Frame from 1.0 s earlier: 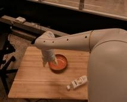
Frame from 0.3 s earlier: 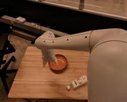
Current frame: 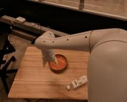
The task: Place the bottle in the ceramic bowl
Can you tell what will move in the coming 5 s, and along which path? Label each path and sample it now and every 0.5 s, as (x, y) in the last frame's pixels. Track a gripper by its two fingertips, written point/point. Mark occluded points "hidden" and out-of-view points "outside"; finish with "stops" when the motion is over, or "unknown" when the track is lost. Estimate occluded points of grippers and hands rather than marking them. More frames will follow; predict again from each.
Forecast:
robot's right gripper: (44, 67)/(57, 65) (44, 67)/(57, 65) (44, 67)/(57, 65) (45, 67)/(57, 66) (53, 70)/(65, 70) (65, 76)/(78, 78) (76, 82)/(88, 86) (76, 81)/(88, 86) (75, 78)/(86, 84) (73, 79)/(84, 84) (74, 80)/(81, 84)

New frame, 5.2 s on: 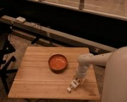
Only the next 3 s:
clear bottle with white label: (76, 83) (75, 76) (68, 65) (62, 61) (58, 60) stops
robot's right gripper: (76, 81)/(80, 83) (77, 74)/(78, 75) (70, 64)/(71, 64) (62, 57)/(64, 58) (55, 57)/(64, 59) (53, 57)/(65, 60) (53, 57)/(65, 60)

